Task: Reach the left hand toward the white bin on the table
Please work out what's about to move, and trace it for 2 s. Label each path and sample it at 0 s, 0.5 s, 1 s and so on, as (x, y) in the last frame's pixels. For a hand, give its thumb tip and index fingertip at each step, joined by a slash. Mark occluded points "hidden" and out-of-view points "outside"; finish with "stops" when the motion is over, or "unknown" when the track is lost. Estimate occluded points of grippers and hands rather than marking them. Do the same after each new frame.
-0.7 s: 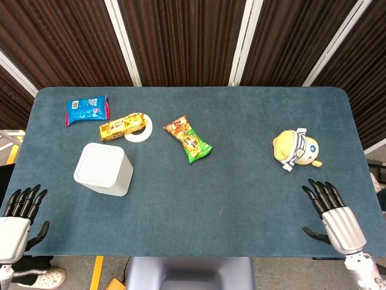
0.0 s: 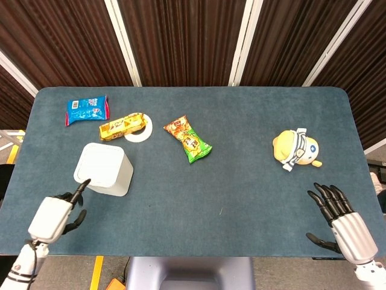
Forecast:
left robot hand: (85, 210)/(90, 179) (99, 203)/(107, 173) (97, 201)/(105, 171) (83, 201)/(86, 170) (51, 225)/(48, 193)

